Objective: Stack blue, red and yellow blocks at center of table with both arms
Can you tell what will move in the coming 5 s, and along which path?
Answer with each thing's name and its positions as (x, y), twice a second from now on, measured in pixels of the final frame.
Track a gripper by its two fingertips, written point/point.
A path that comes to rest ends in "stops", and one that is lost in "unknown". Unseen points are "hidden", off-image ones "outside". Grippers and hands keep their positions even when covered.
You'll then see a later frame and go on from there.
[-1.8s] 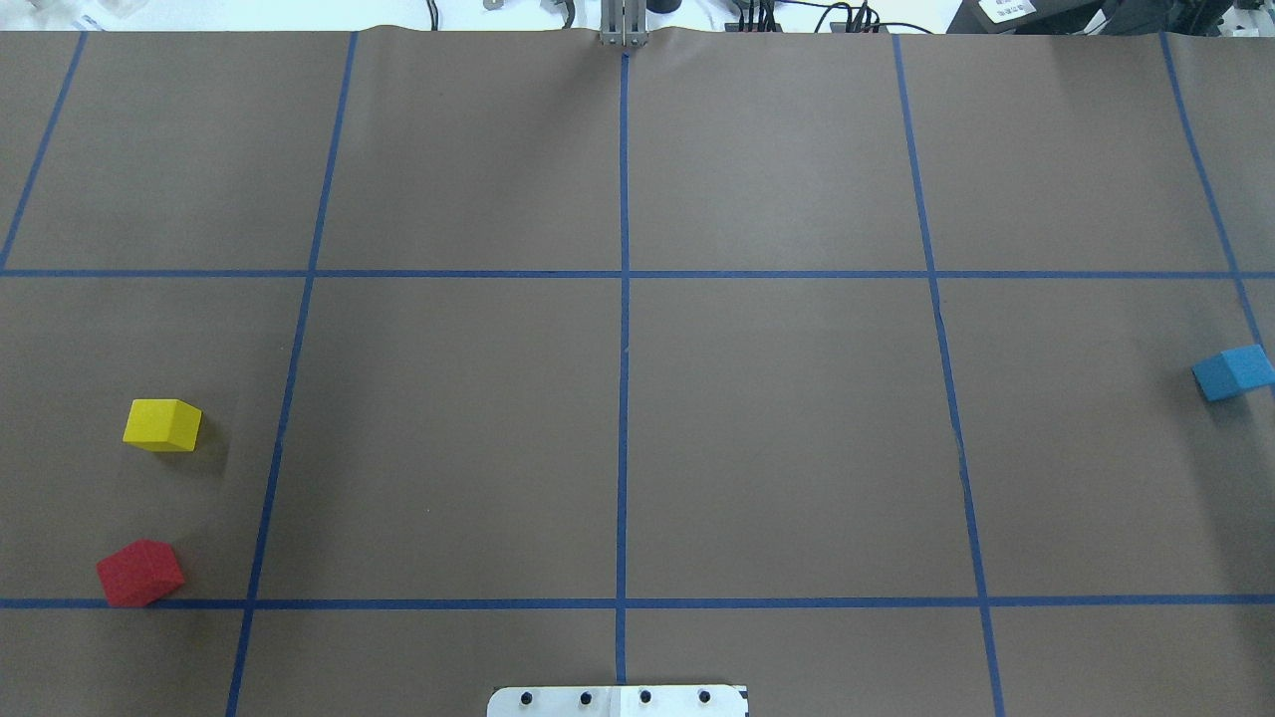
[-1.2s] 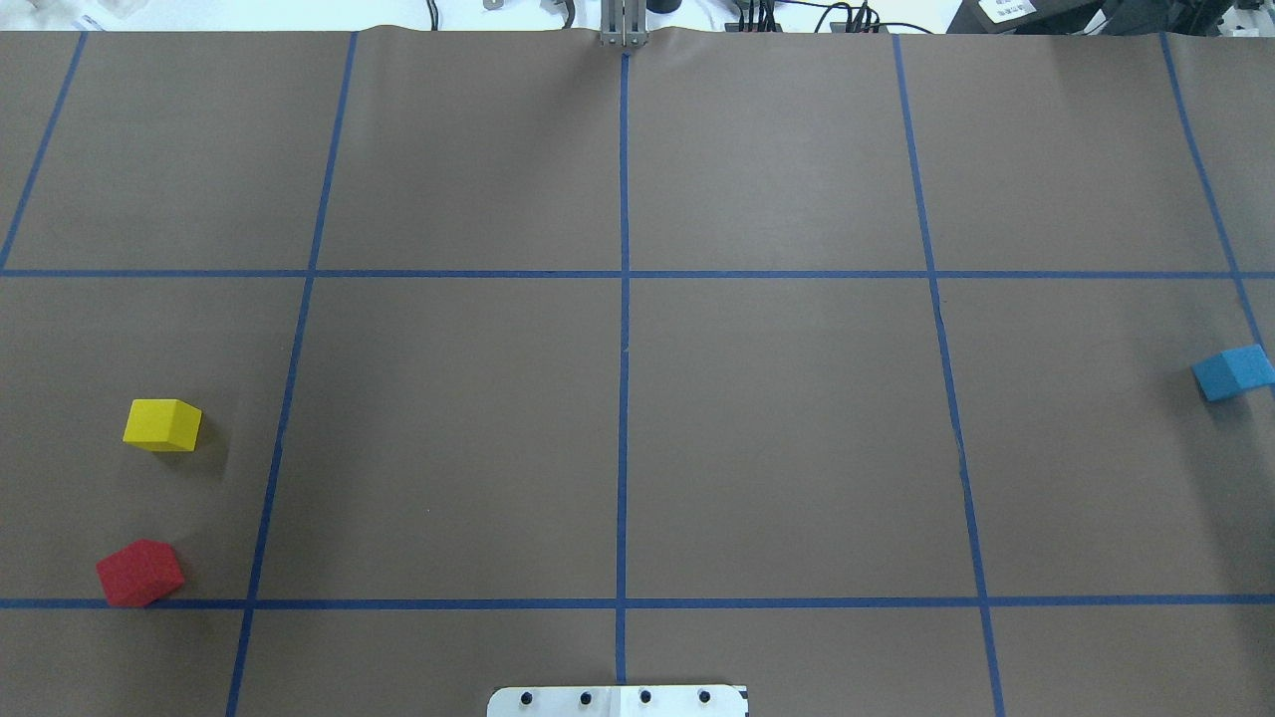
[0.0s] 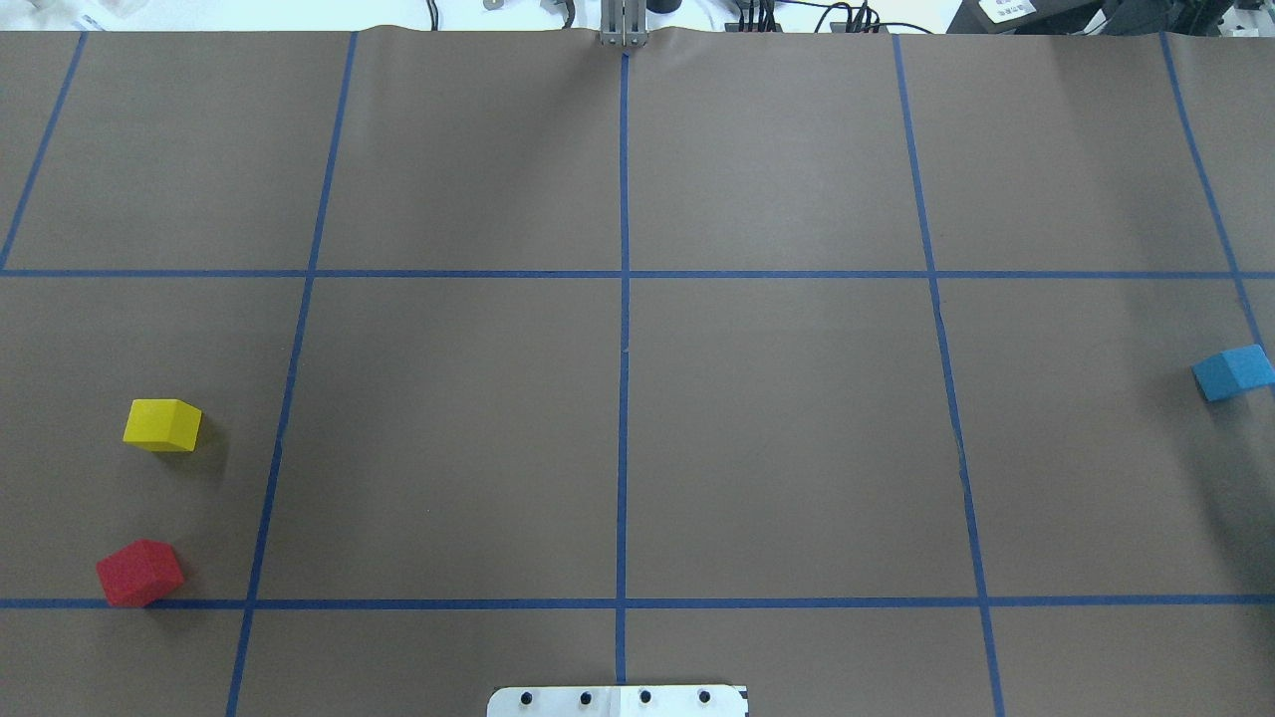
blue block: (1233, 372) (1233, 372) (1233, 372) (1233, 372) (1204, 351) (1124, 281) (918, 252) (727, 292) (634, 348) (623, 361) (622, 363)
robot's right gripper: outside outside (1246, 366)/outside (1221, 381)/outside (1206, 373)/(1243, 362) (1119, 291)/(1155, 280) (909, 240)/(950, 241) (692, 288)/(736, 294) (615, 351)/(657, 354) (599, 368)/(648, 370) (613, 271)/(689, 278)

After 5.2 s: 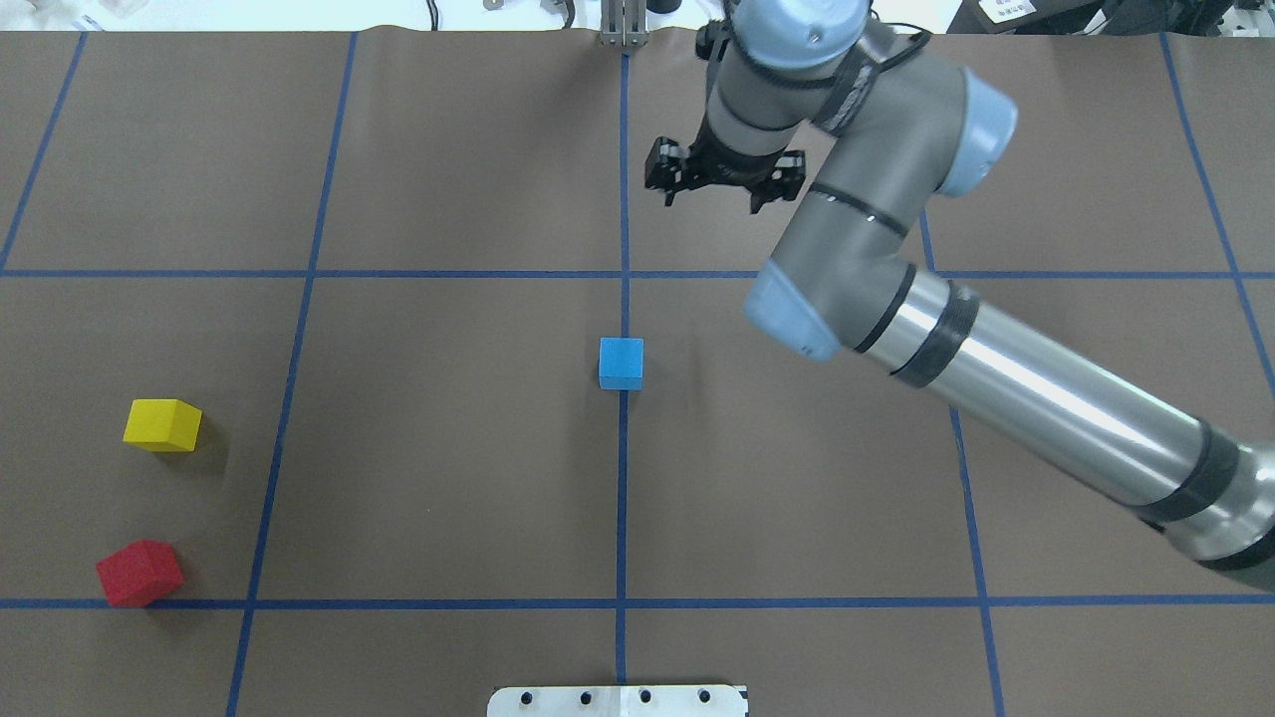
robot's left gripper: outside outside outside/(30, 356) (60, 406)/(133, 420) (115, 479)/(181, 511) (101, 496)/(149, 553) (128, 535)/(162, 602) (134, 547)/(166, 615) (136, 552)/(166, 620) (129, 550)/(159, 617) (127, 542)/(158, 607)
robot's right gripper: (674, 203)/(752, 210) (970, 89)/(1051, 84) (1212, 111)/outside outside outside outside stops

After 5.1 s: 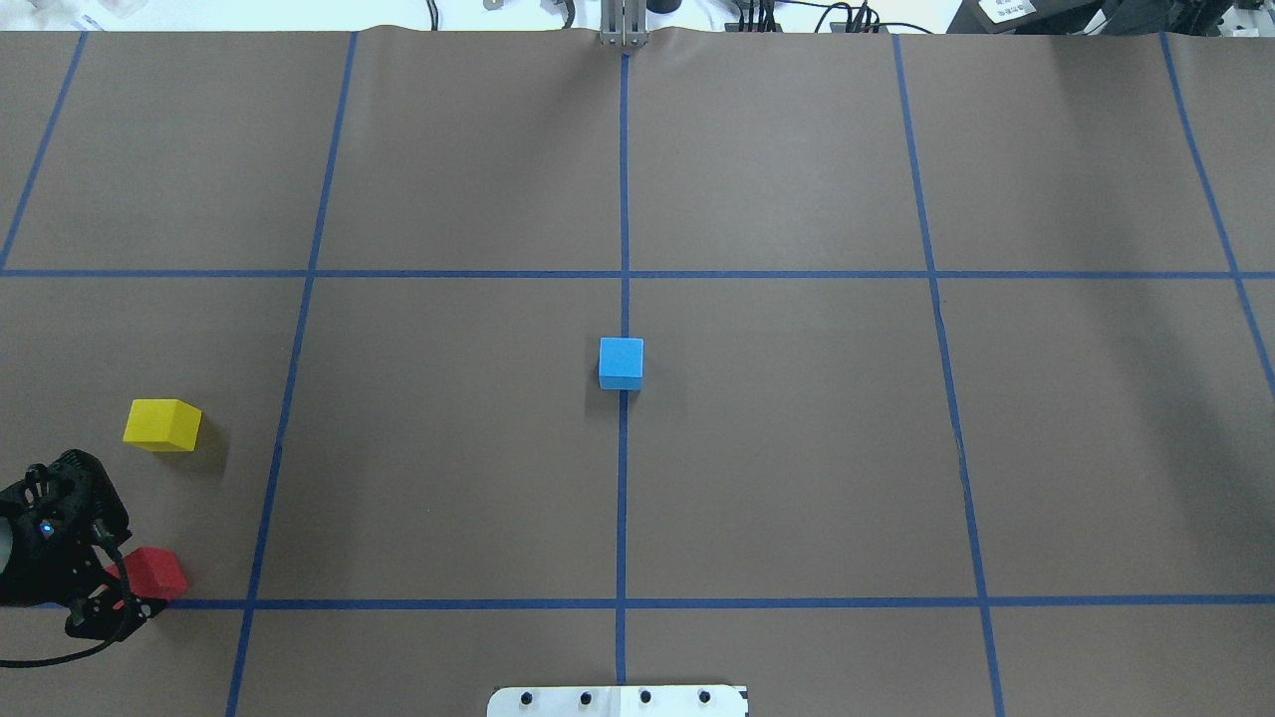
red block: (147, 578) (147, 578) (151, 569) (221, 523) (370, 451) (544, 371) (605, 341) (624, 335) stops
robot's left gripper: (128, 541)/(160, 606) (133, 538)/(165, 598) (150, 543)/(170, 579) (199, 513)/(226, 543) (355, 412)/(394, 431) (537, 344)/(584, 352) (606, 313)/(651, 318) (607, 320)/(651, 324) stops

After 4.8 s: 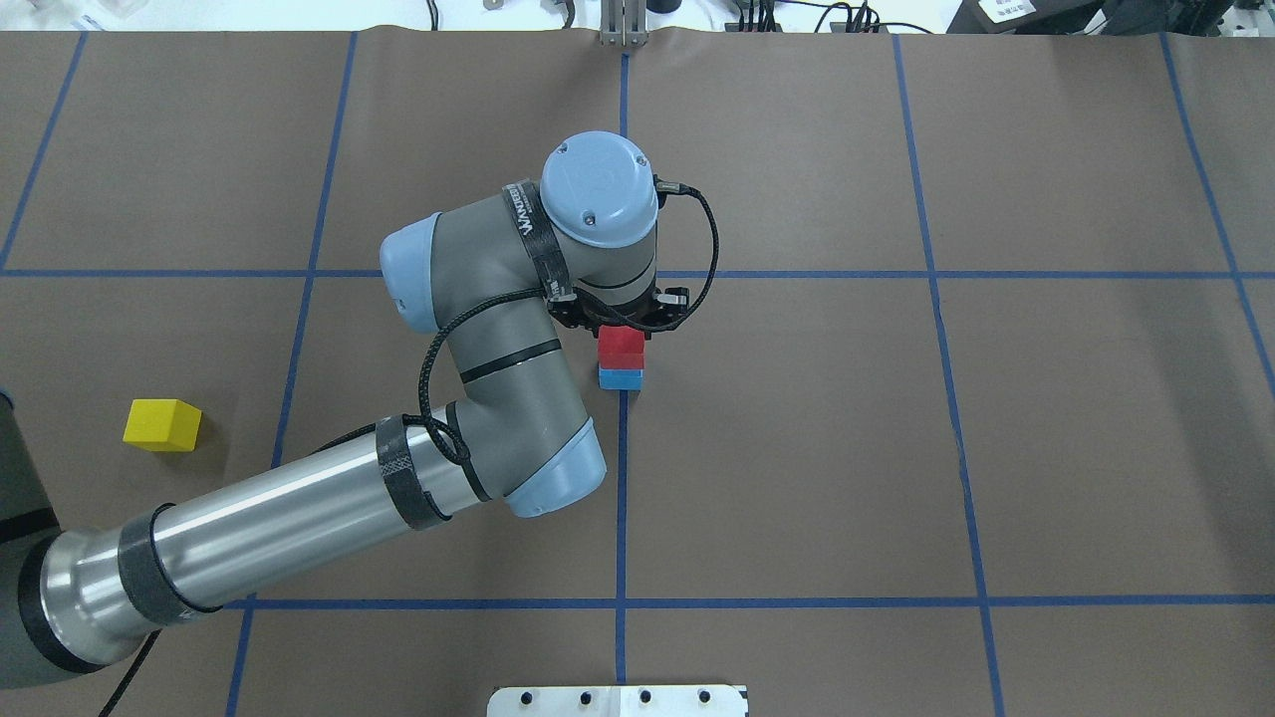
robot's left gripper: (603, 331)/(647, 333) (600, 328)/(646, 330) (596, 330)/(652, 333) (603, 332)/(647, 335) (603, 332)/(647, 334) (594, 335)/(638, 339) (596, 336)/(640, 340) (600, 348)/(644, 353) (599, 349)/(650, 355) (575, 327)/(655, 341) (368, 306)/(442, 340)

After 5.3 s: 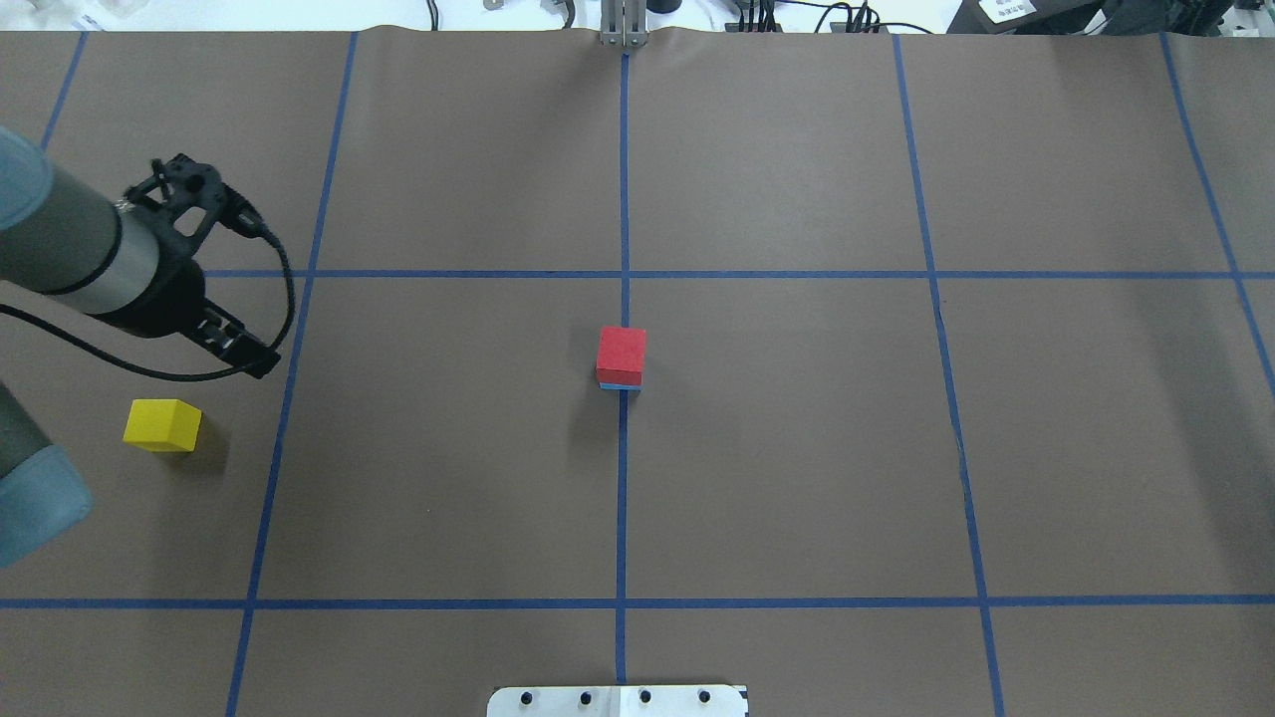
yellow block: (163, 424) (163, 424) (163, 424) (163, 424) (163, 424) (168, 423) (183, 418) (287, 364) (431, 313) (582, 322) (597, 325)
robot's left gripper: (205, 316)/(270, 365) (109, 370)/(185, 396) (103, 386)/(182, 395) (119, 407)/(194, 417) (124, 416)/(199, 427) (131, 420)/(201, 432) (167, 423)/(210, 432) (268, 367)/(315, 376) (417, 314)/(468, 321) (559, 326)/(609, 331) (591, 335)/(640, 340)

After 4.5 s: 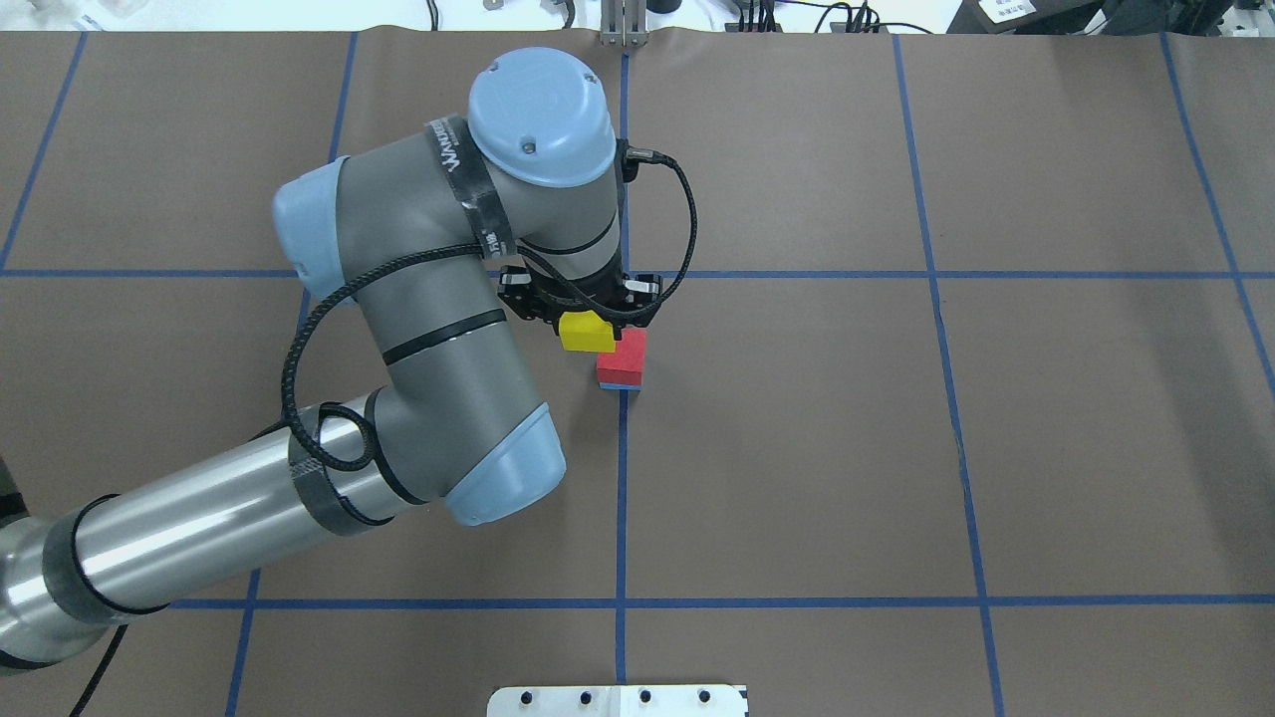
yellow block: (588, 323) (597, 325) (607, 327) (615, 331) (618, 339) stops
robot's left gripper: (561, 327)/(612, 331) (591, 335)/(640, 340) (595, 333)/(643, 338) (594, 336)/(642, 341) (598, 346)/(646, 351) (600, 352)/(647, 357) (589, 346)/(665, 355) (538, 323)/(625, 337) (259, 259)/(341, 294) outside outside

